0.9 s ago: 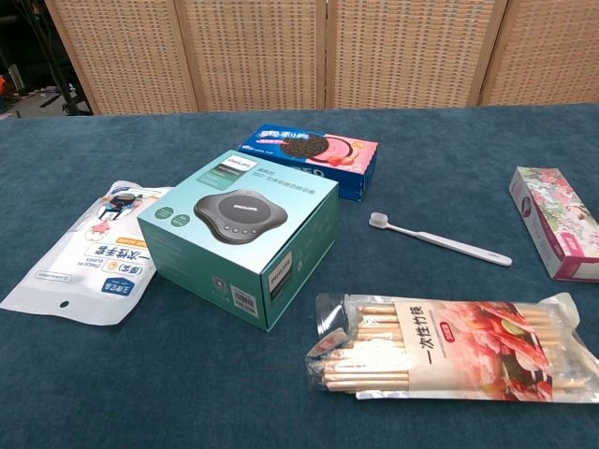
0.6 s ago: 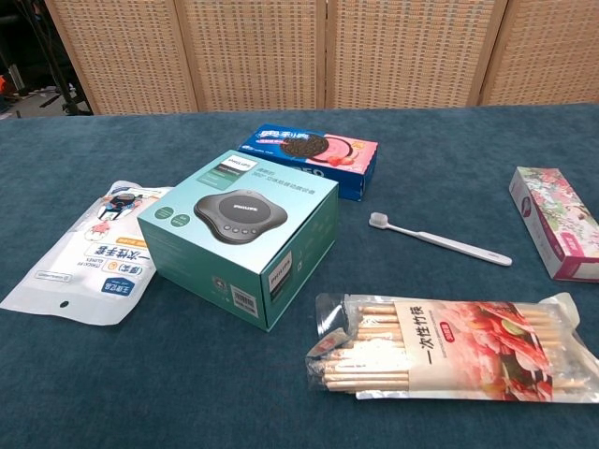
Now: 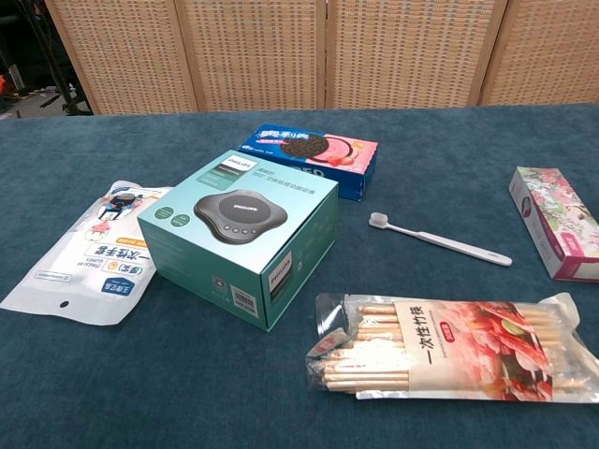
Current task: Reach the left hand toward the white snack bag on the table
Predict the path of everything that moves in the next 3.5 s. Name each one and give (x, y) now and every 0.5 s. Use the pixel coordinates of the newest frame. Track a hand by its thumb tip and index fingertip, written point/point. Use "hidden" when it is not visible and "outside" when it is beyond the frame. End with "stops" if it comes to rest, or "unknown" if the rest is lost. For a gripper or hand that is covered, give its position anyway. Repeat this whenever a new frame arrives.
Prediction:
left robot hand: outside outside (0, 215)/(8, 183) (20, 218)/(87, 187) (48, 229)/(135, 200) (81, 236)/(162, 211) (96, 239)/(173, 215) (95, 239)/(171, 215)

